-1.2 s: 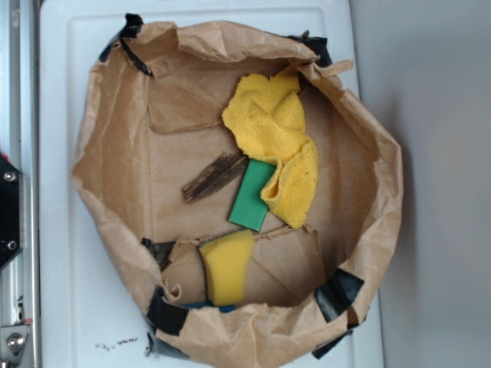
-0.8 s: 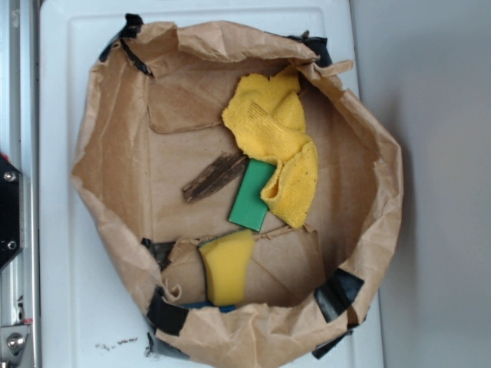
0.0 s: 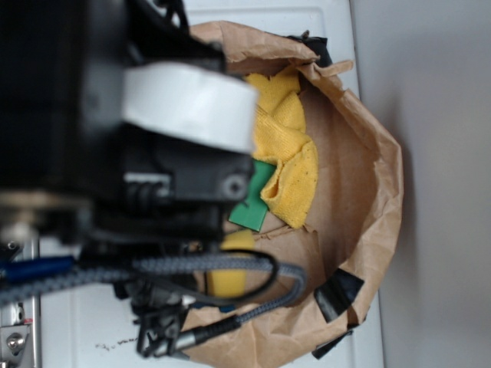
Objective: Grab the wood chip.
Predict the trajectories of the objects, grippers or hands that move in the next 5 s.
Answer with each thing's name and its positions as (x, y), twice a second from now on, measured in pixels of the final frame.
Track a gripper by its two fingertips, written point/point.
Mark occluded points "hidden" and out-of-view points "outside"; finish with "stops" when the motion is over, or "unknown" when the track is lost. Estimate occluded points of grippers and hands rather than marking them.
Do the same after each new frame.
yellow sponge: (227, 269) (227, 269) (227, 269) (227, 269) (227, 269) (229, 270) (235, 273) (236, 277) (212, 287) (216, 284) (221, 280)
robot's right gripper: (133, 159)/(166, 276) (186, 138)/(219, 231) (227, 137)/(251, 212) (204, 132)/(223, 204) (174, 131)/(193, 198) (178, 149)/(206, 214) (205, 159)/(237, 224) (232, 161)/(262, 222) (227, 178)/(249, 234) (210, 173)/(233, 233) (205, 142)/(234, 215)

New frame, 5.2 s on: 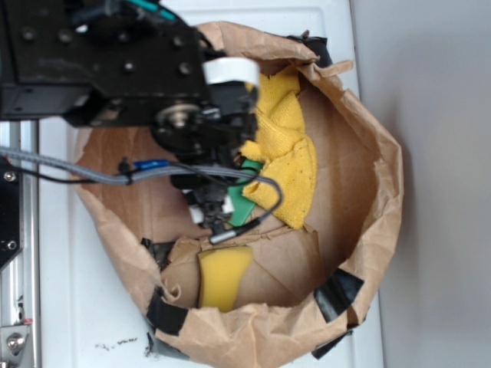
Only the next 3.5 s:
green block: (245, 193) (245, 193) (245, 193) (254, 188) (263, 182) stops
yellow cloth: (272, 144) (272, 144) (272, 144) (274, 143) (283, 138) stops
yellow sponge: (222, 279) (222, 279) (222, 279) (222, 279) (217, 281) (214, 280) (212, 279) (209, 278)
robot's right gripper: (194, 132)/(221, 202) (188, 129)/(211, 194) (192, 149)/(217, 213) (204, 156)/(231, 220) (219, 161)/(244, 223) (223, 165)/(243, 225) (214, 181)/(227, 216) (220, 183)/(232, 216)

